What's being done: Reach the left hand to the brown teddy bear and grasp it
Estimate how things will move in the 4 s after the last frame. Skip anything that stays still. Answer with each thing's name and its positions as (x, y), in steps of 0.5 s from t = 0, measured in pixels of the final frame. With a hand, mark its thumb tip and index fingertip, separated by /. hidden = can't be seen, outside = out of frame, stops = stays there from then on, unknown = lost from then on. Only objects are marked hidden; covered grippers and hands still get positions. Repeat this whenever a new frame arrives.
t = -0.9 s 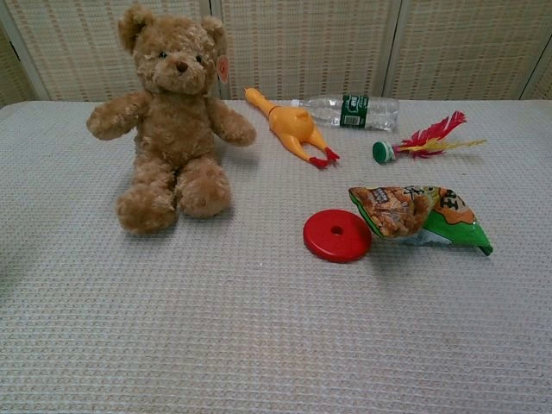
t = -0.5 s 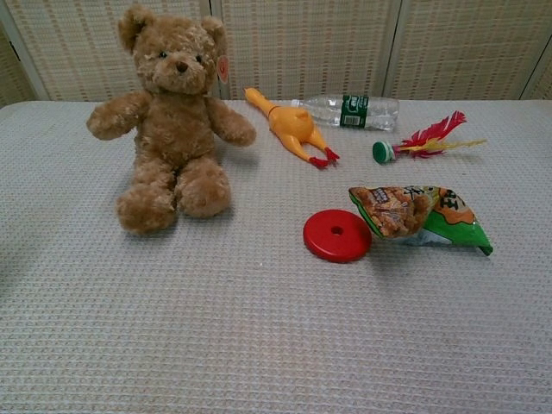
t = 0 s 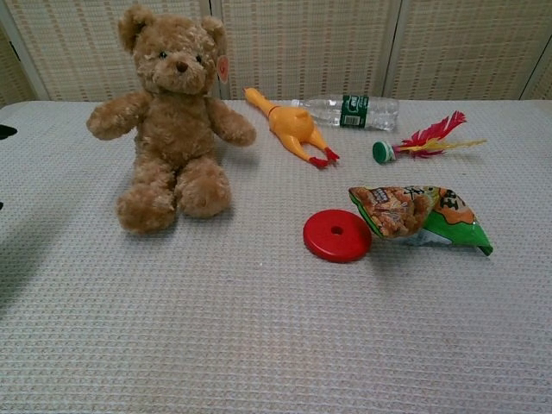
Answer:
left robot hand: (2, 204)/(16, 131) (77, 168)/(71, 107) (110, 145)/(94, 91) (131, 134)/(111, 86) (125, 127)/(116, 93) (121, 122)/(119, 97) (122, 127)/(122, 104) (125, 138)/(125, 116) (126, 141)/(126, 120)

